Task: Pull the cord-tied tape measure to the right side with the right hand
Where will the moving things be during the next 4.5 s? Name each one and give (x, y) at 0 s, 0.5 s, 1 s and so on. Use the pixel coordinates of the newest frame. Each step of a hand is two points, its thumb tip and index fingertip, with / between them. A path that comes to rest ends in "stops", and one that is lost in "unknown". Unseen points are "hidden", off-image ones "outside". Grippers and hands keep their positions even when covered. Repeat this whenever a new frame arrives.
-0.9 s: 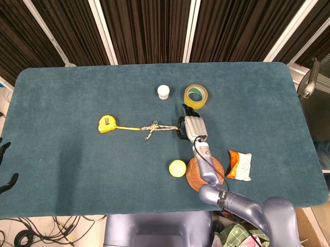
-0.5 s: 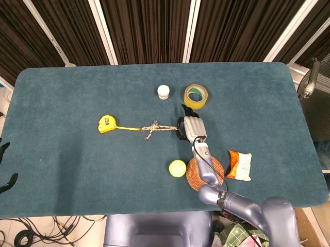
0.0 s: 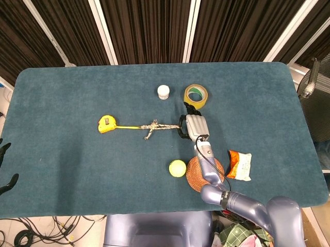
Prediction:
yellow tape measure: (107, 124) (112, 125) (139, 126) (176, 126) (205, 126) (214, 126) stops
knotted braided cord: (157, 127) (163, 124) (190, 119) (228, 116) (259, 113) (256, 118) (232, 131) (229, 132) stops
right robot hand: (179, 129)/(180, 126) (186, 125)/(188, 122) (214, 118)/(216, 115) (253, 112)/(254, 110) (286, 109)/(288, 106) (271, 112)/(273, 109) (225, 126)/(225, 109) (226, 150)/(228, 114) (259, 180)/(265, 142) (275, 197)/(284, 161)

